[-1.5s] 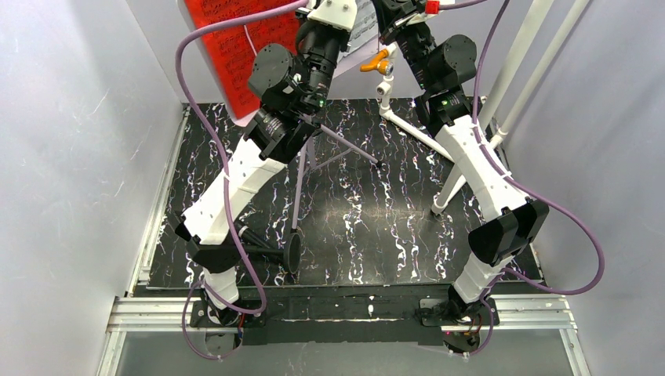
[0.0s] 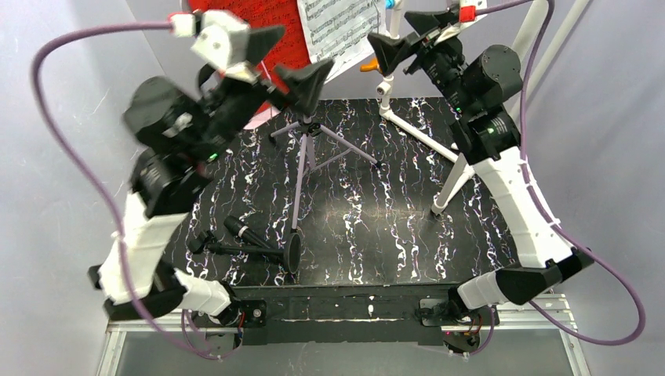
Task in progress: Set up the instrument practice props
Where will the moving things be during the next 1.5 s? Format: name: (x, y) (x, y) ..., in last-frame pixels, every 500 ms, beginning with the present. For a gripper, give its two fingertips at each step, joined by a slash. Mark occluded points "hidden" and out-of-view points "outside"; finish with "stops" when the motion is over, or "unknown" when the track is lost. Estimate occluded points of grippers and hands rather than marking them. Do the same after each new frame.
robot's left gripper: (285, 26)/(330, 59) (213, 148)/(239, 192) (223, 209)/(243, 245) (229, 218)/(250, 249)
robot's right gripper: (371, 33)/(406, 13) (335, 151)/(355, 128) (294, 200)/(314, 195) (291, 216)/(305, 214)

